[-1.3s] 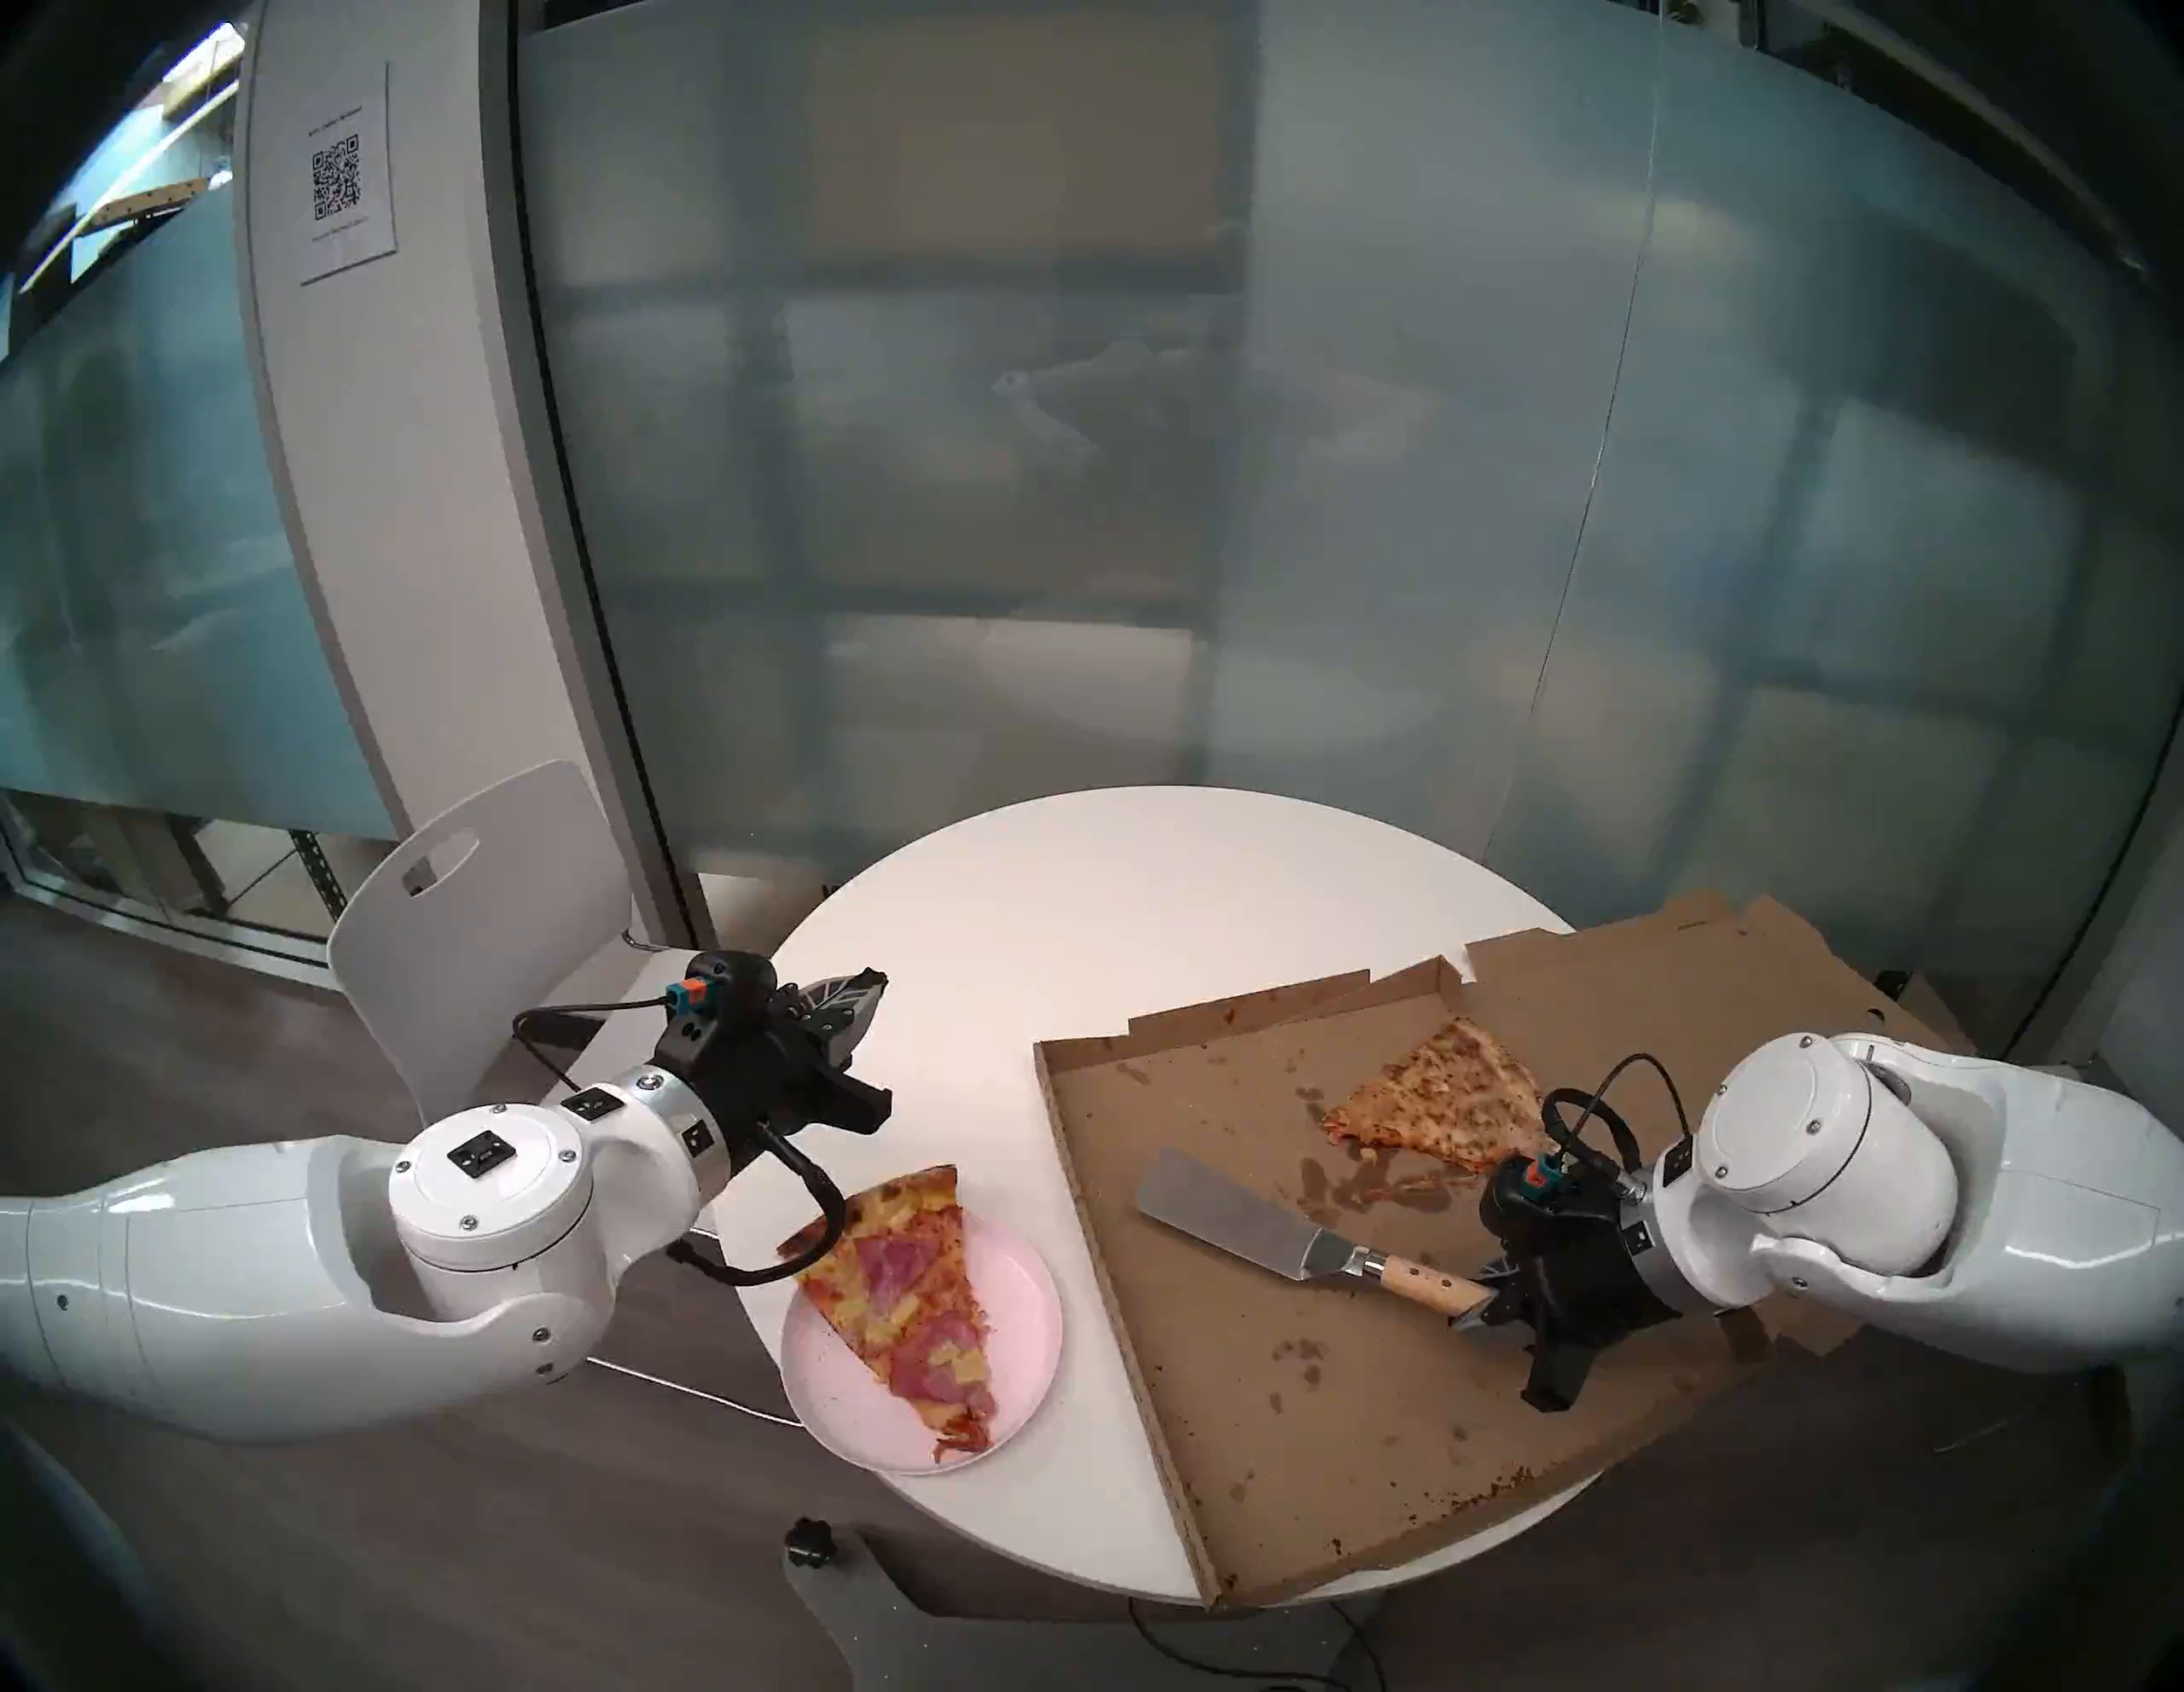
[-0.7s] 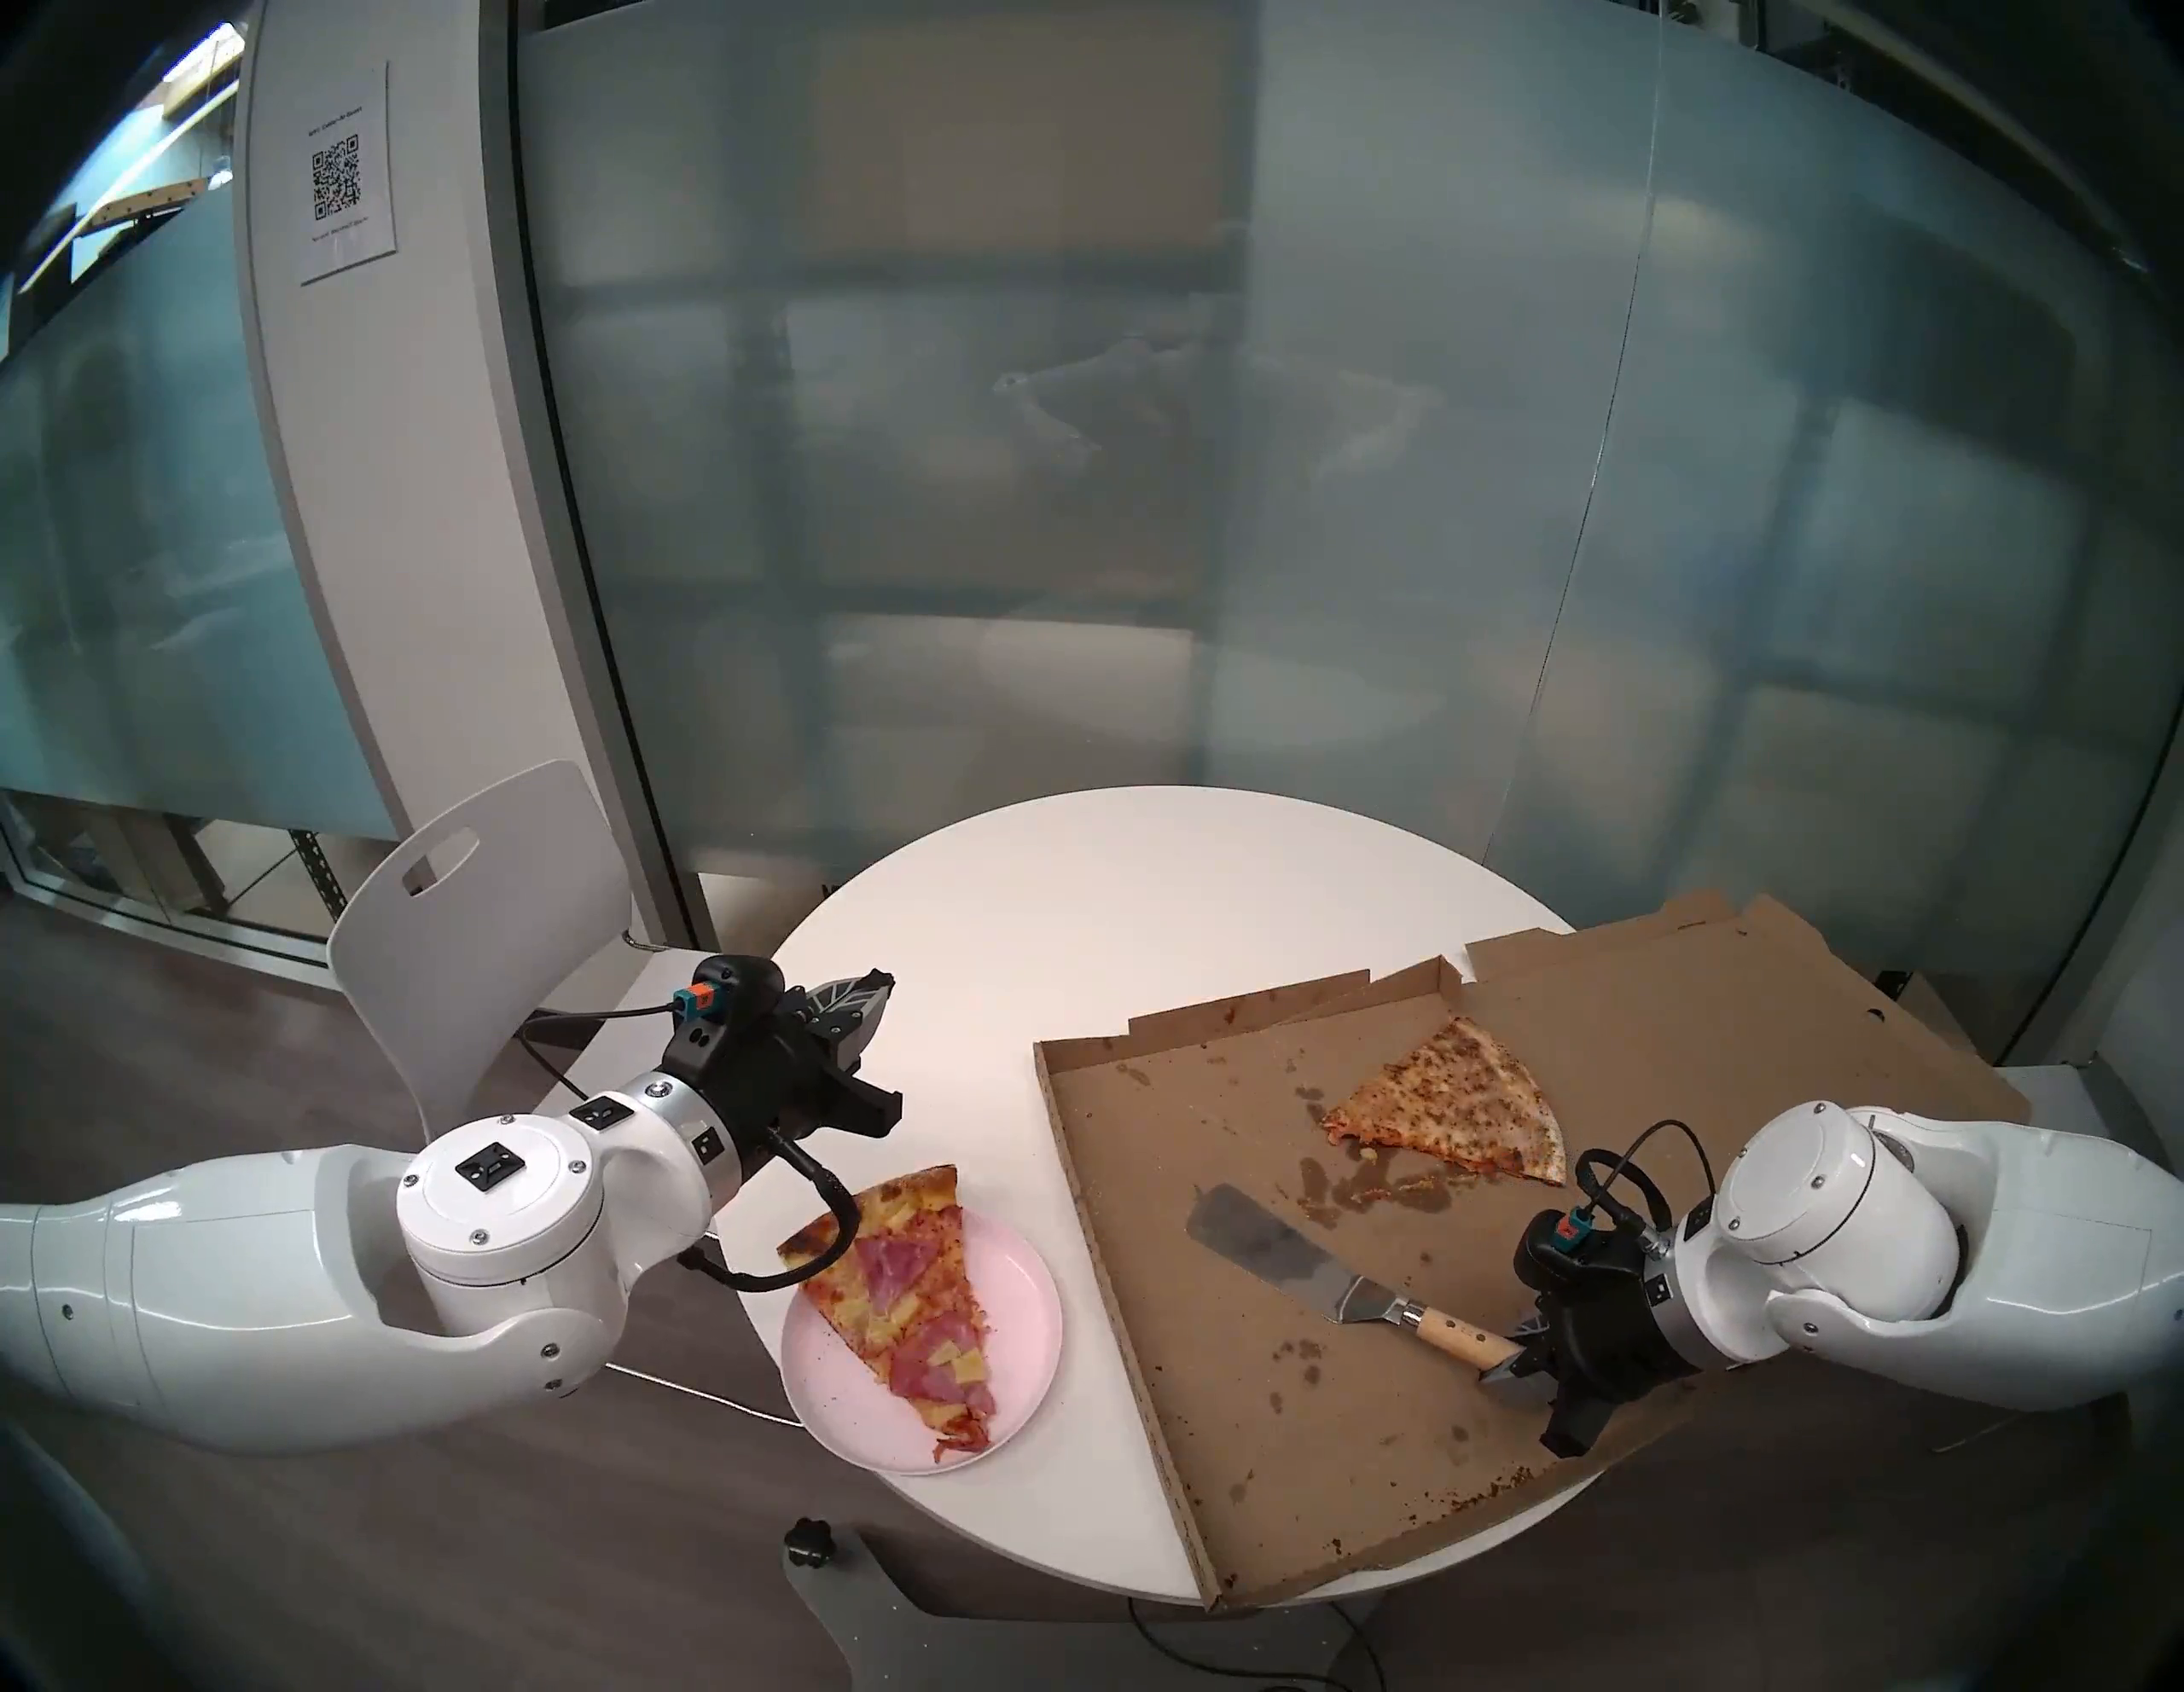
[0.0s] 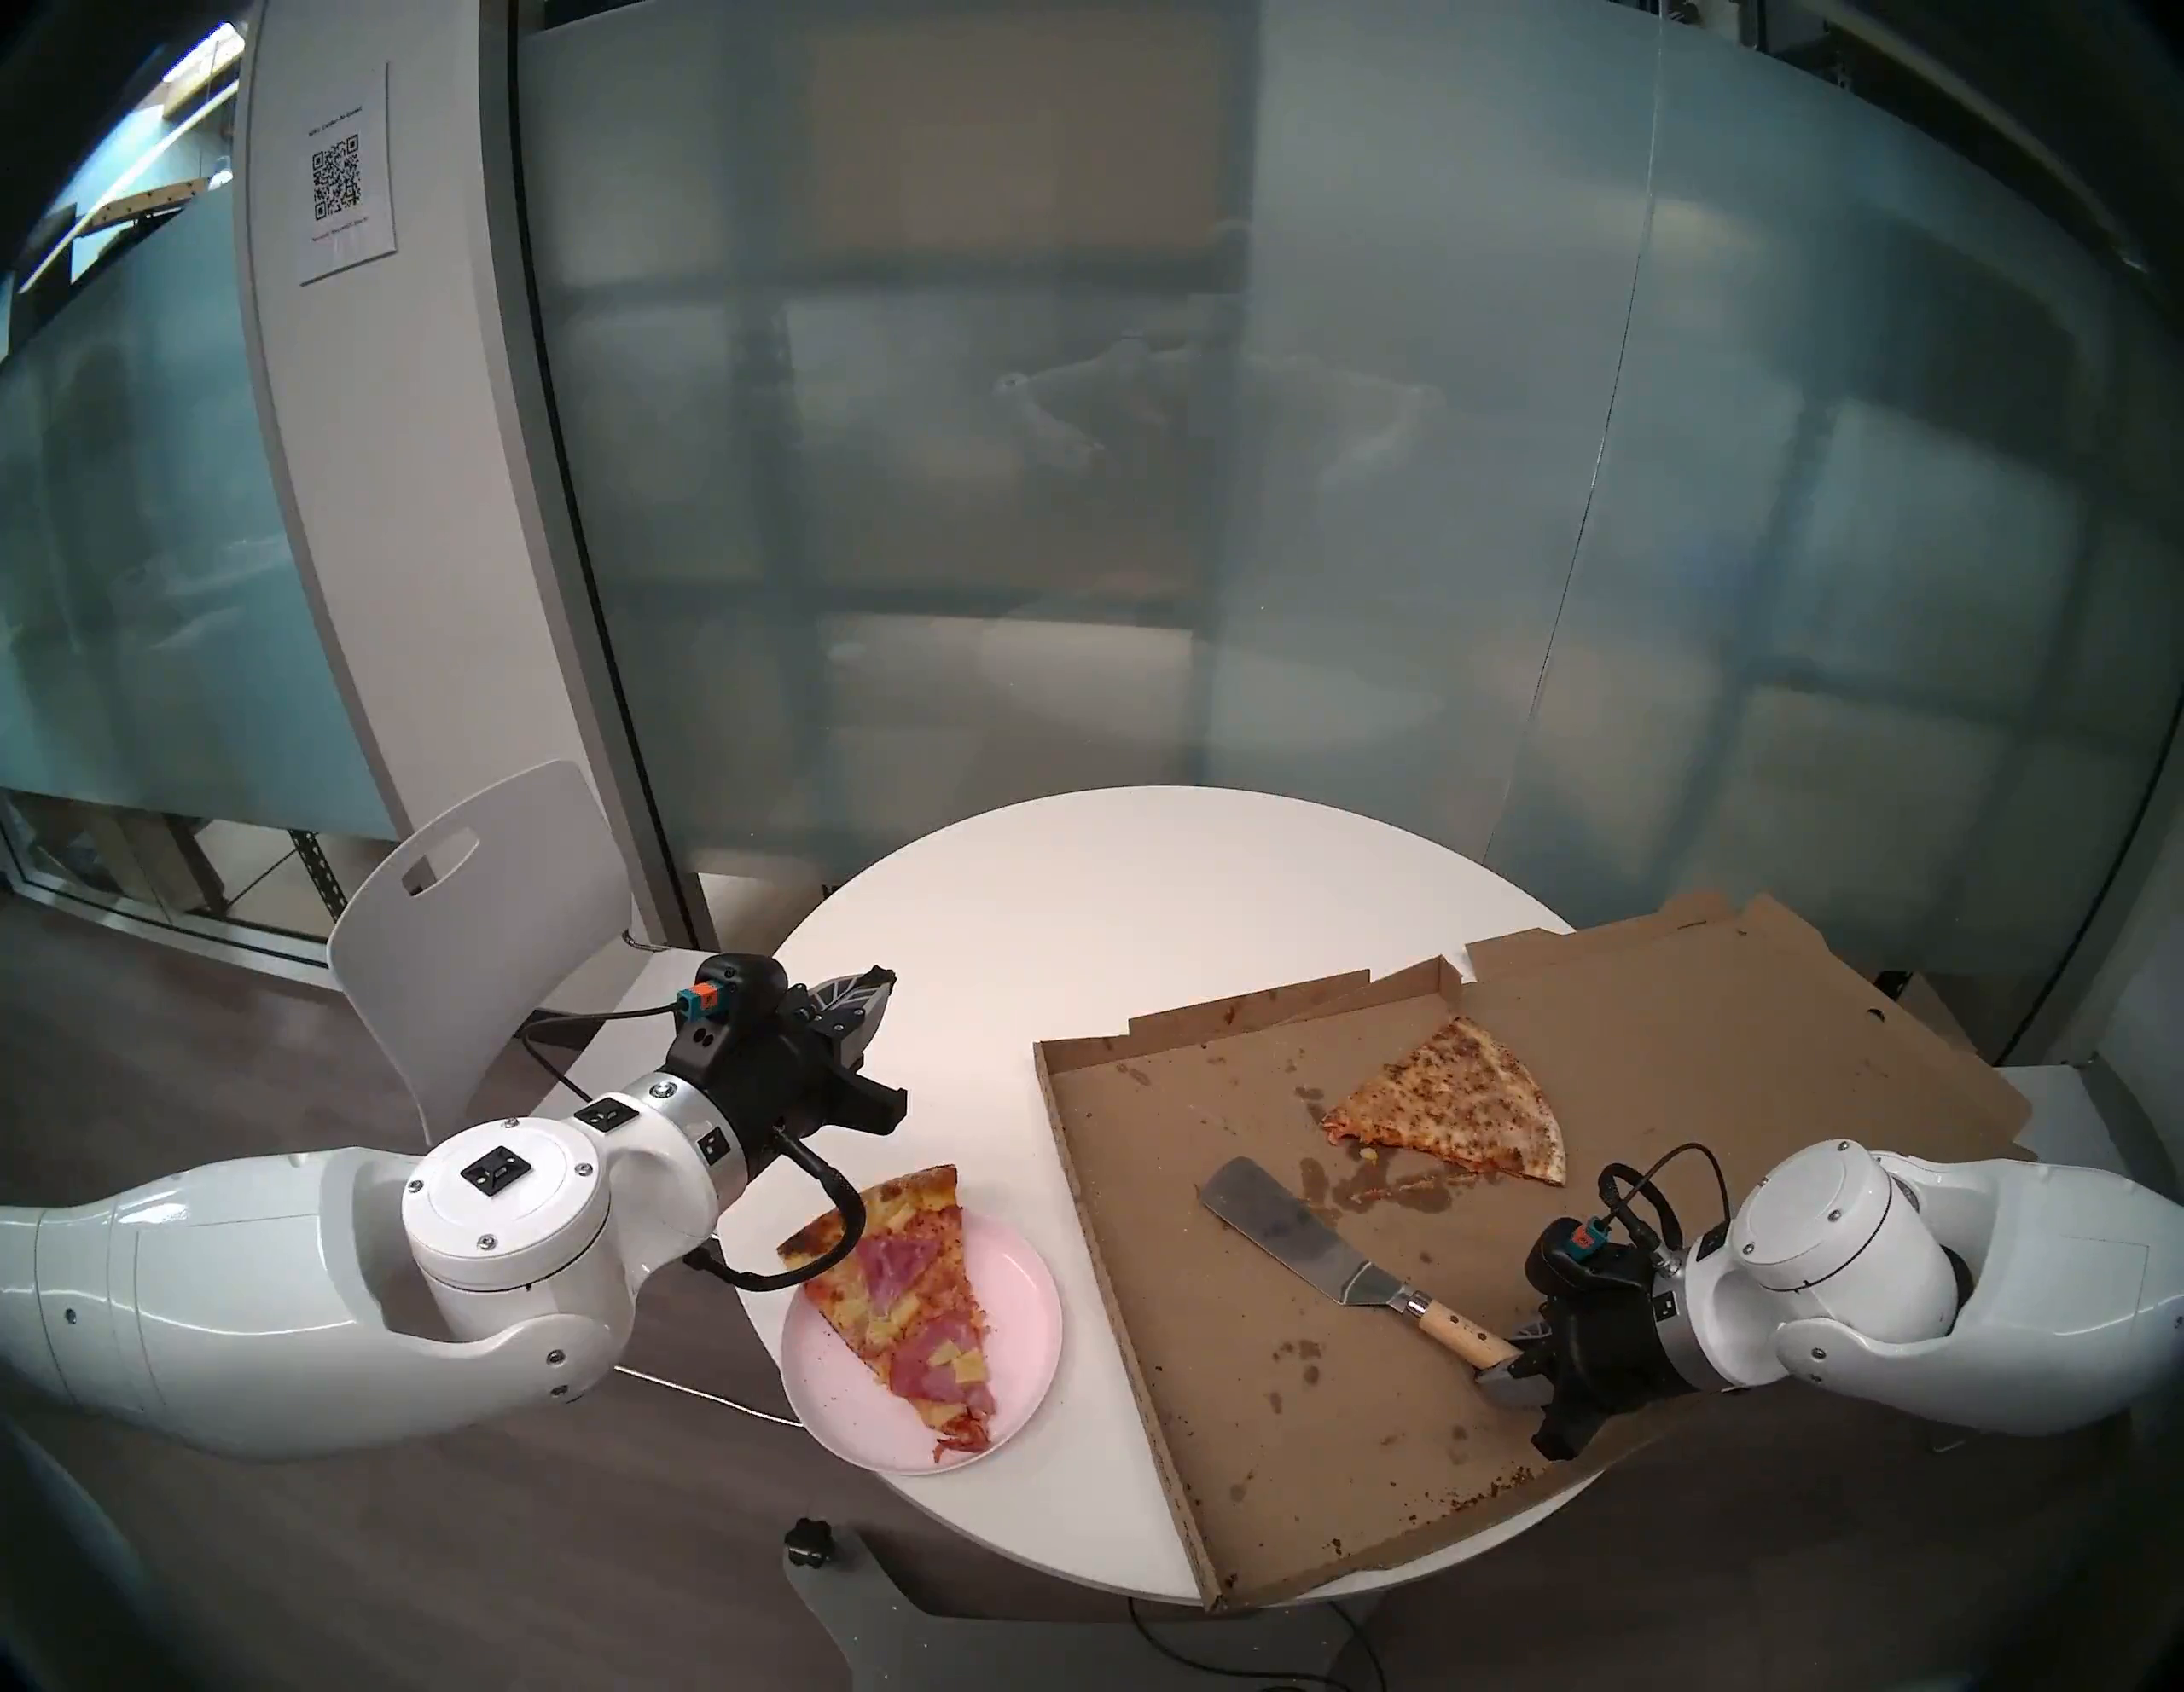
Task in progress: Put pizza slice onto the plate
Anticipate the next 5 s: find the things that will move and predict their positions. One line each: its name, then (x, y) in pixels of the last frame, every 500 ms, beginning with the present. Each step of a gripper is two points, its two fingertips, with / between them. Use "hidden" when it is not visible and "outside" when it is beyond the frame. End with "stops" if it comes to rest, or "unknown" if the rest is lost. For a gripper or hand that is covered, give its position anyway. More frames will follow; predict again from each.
robot's left gripper: (885, 975)/(888, 977) (894, 970)/(900, 971) (900, 959)/(905, 961) (886, 902)/(891, 904) (847, 818)/(900, 832) (801, 779)/(917, 815) (779, 765)/(898, 803) (768, 761)/(888, 799) stops
robot's right gripper: (1482, 1360)/(1474, 1374) (1481, 1329)/(1465, 1356) (1490, 1278)/(1443, 1350) (1463, 1177)/(1407, 1255) (1472, 1064)/(1408, 1132) (1504, 979)/(1433, 1035) (1522, 940)/(1449, 988) (1535, 932)/(1462, 979) (1559, 921)/(1487, 972) (1599, 911)/(1527, 966) (1640, 946)/(1570, 1008)

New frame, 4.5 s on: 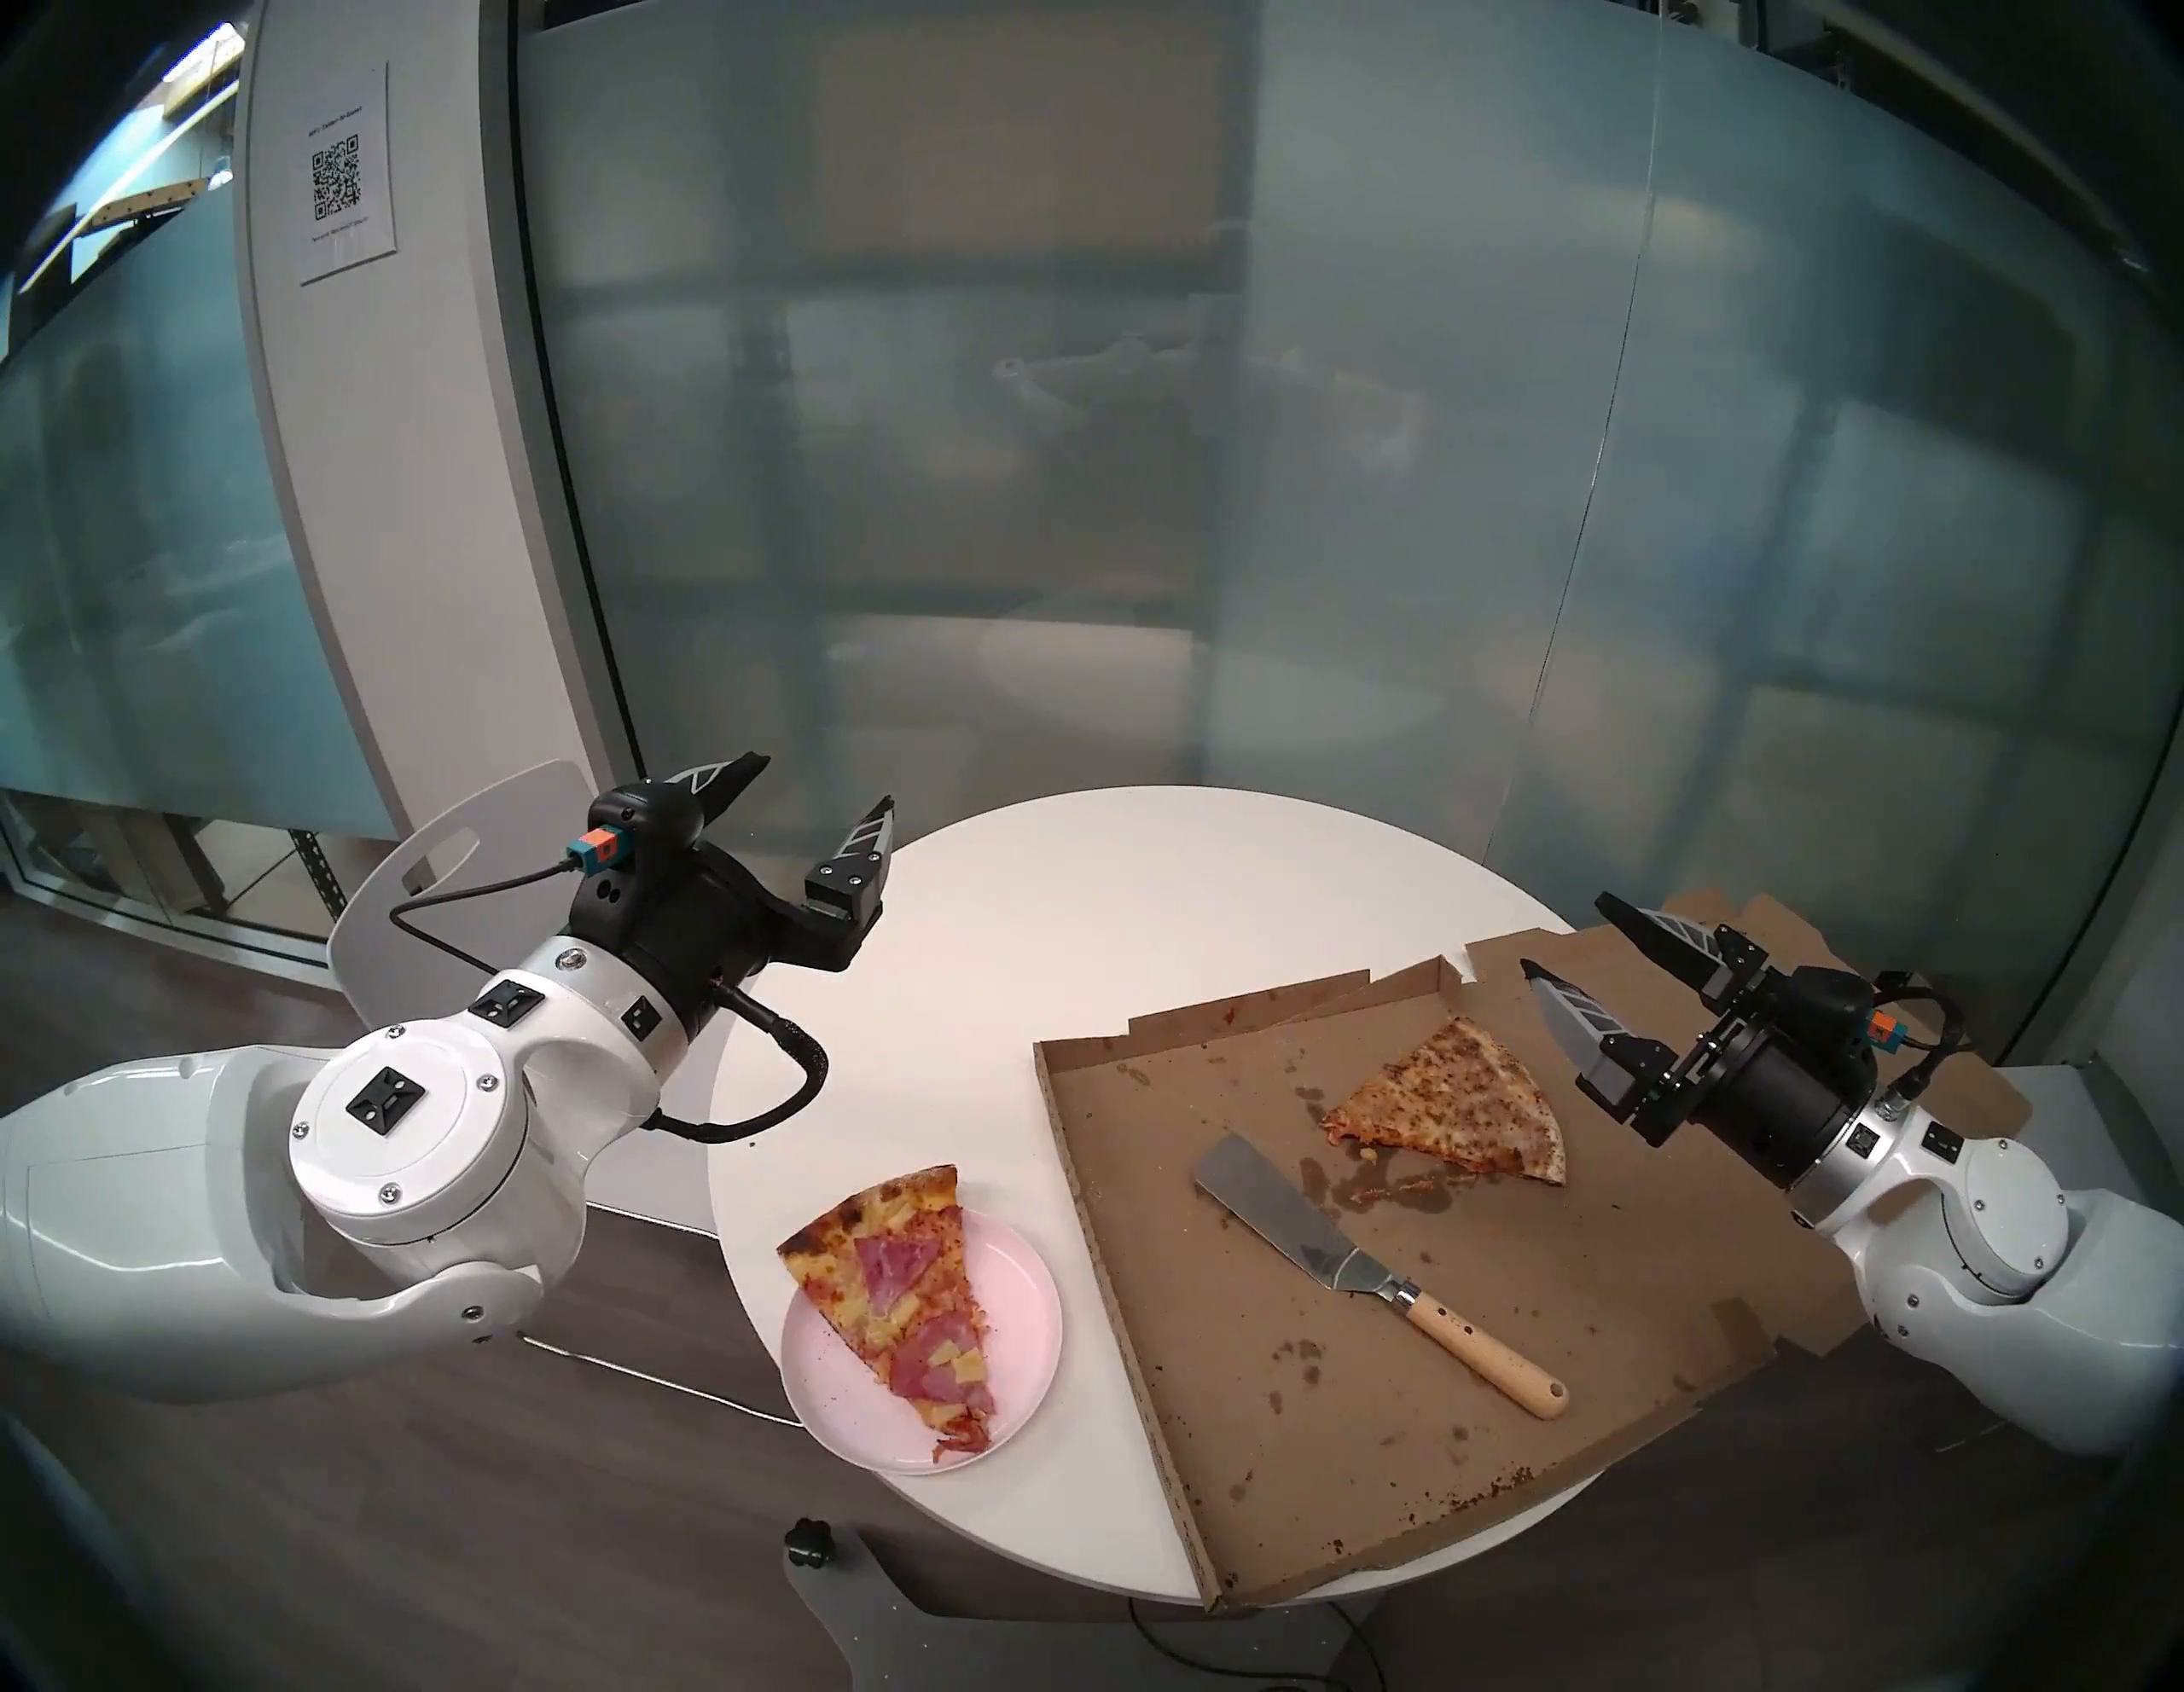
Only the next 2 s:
robot's right gripper: (1599, 911)/(1527, 966) (1640, 946)/(1570, 1008) (1674, 968)/(1605, 1030) stops

